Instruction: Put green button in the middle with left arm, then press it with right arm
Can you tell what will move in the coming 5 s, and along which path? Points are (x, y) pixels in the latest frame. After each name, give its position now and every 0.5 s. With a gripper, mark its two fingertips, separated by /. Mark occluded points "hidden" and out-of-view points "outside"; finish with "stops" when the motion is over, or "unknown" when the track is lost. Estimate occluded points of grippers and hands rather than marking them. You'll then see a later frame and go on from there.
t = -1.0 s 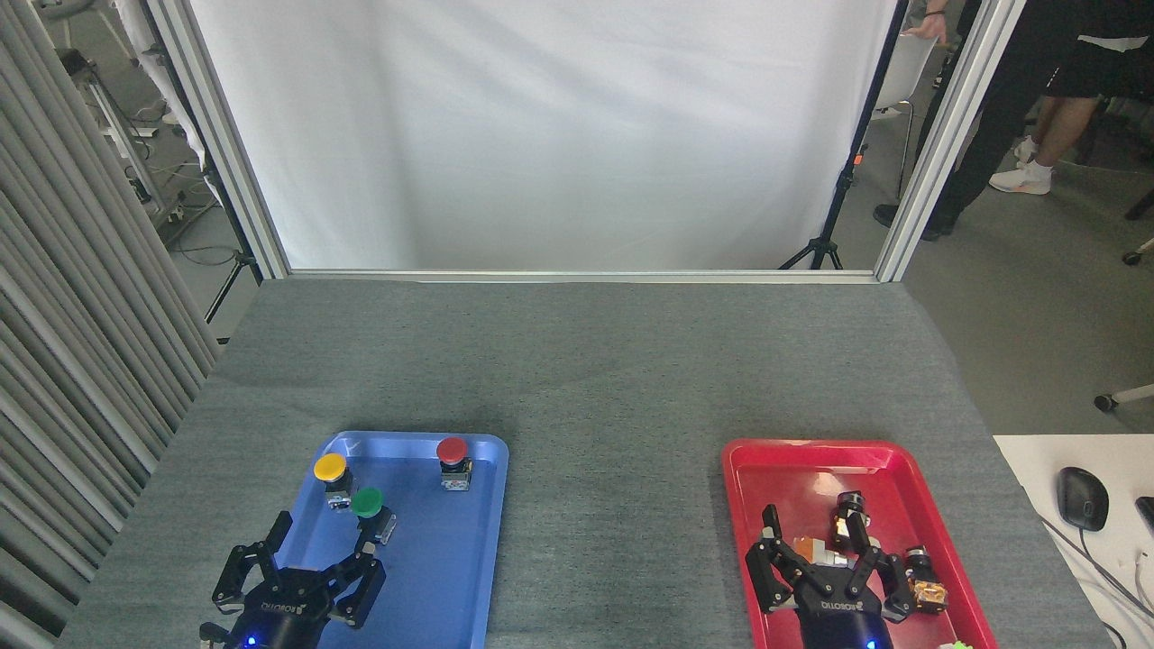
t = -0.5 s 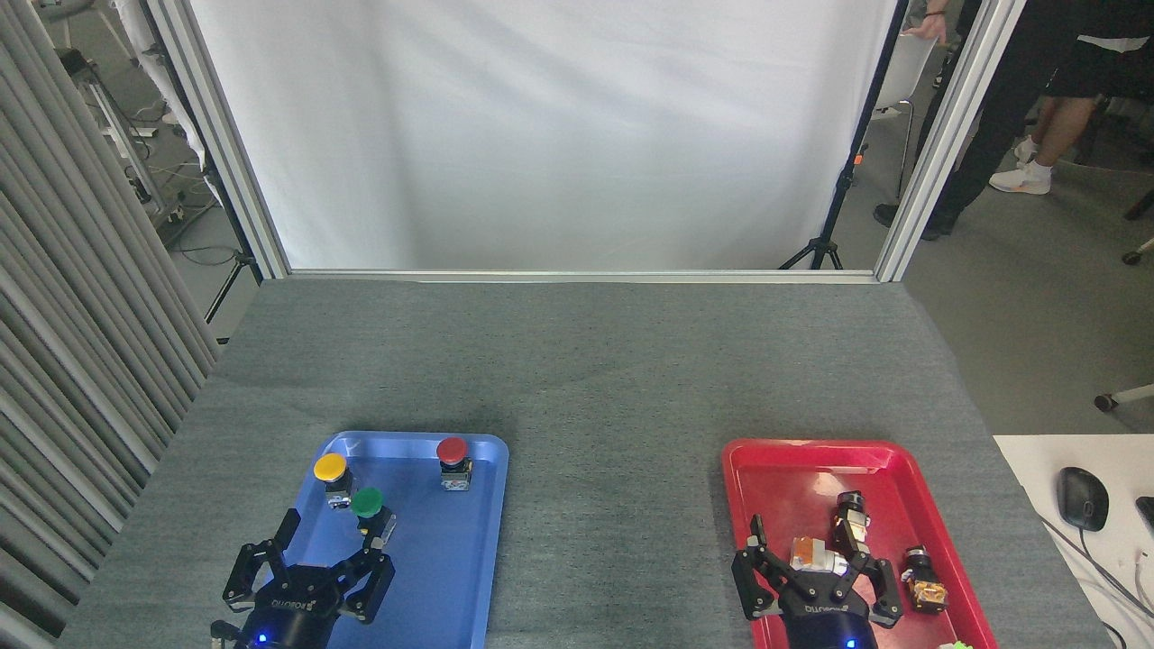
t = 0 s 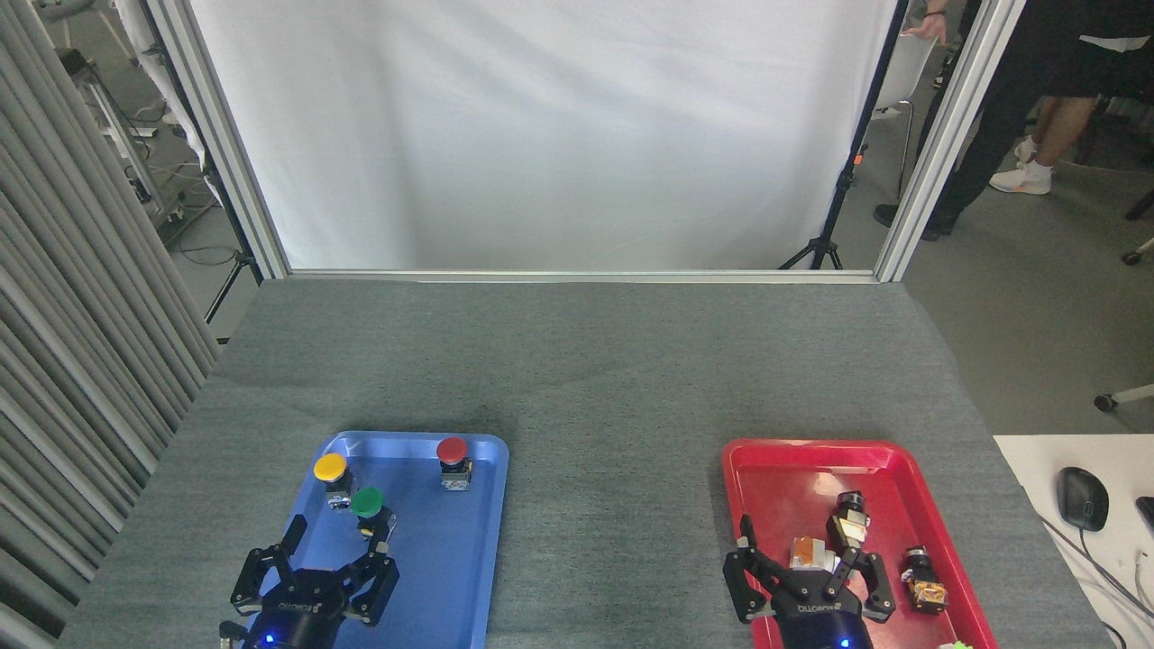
green push button: (373, 514) (373, 514) (373, 514) (373, 514) (373, 514) (373, 514) (374, 513) (384, 509) (463, 484) (601, 504) (627, 523)
robot's left gripper: (302, 513)/(378, 516) (307, 511)/(382, 517) (307, 517)/(381, 523) (302, 529)/(375, 534) (321, 526)/(387, 533) (342, 518)/(398, 525) (364, 510)/(388, 513) (388, 514)/(388, 514) (500, 471)/(500, 471) (626, 507)/(626, 507) (593, 509)/(643, 553)
robot's right gripper: (828, 520)/(748, 520) (838, 522)/(757, 522) (838, 525)/(757, 523) (831, 524)/(751, 524) (834, 524)/(754, 524) (823, 520)/(743, 520) (823, 516)/(743, 518) (824, 518)/(744, 520) (826, 525)/(746, 527) (838, 537)/(758, 539) (830, 541)/(750, 543)

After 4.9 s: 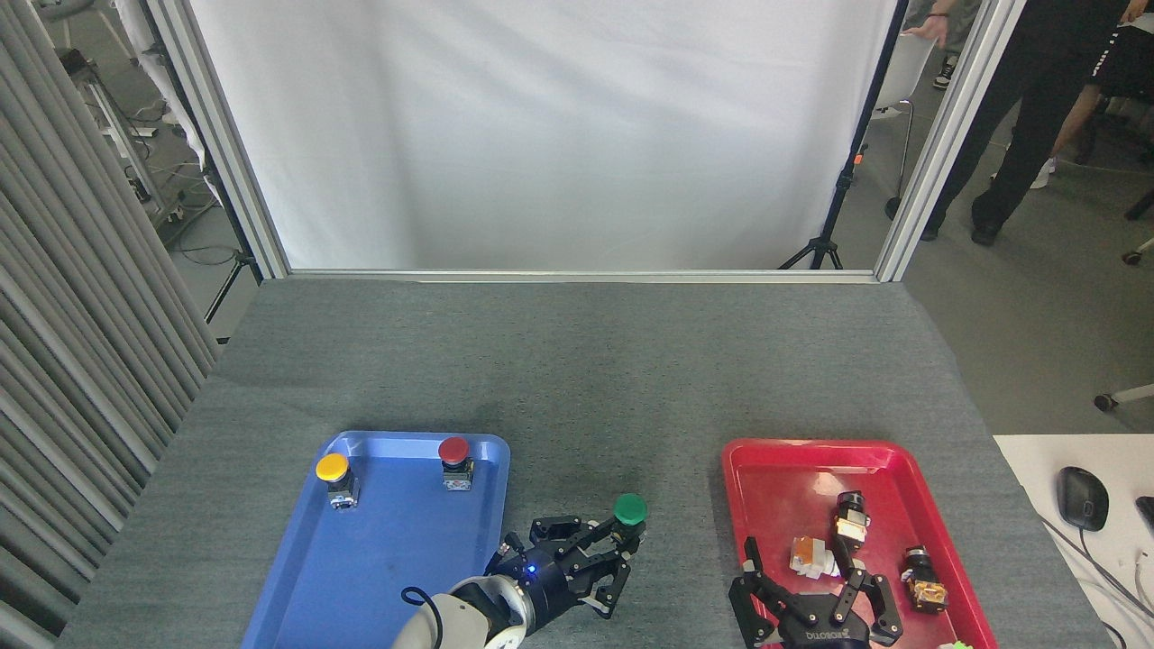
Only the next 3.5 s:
robot's left gripper: (595, 506)/(645, 551) (538, 490)/(595, 533) (291, 502)/(367, 504) (218, 519)/(299, 518) (218, 501)/(299, 501) (222, 498)/(302, 500) (233, 500)/(311, 504) (249, 494)/(326, 499)
robot's right gripper: (832, 540)/(752, 542) (812, 539)/(741, 541) (690, 515)/(687, 516) (631, 503)/(631, 503) (625, 516)/(625, 516) (631, 502)/(631, 502) (721, 495)/(647, 504) (814, 521)/(735, 521)

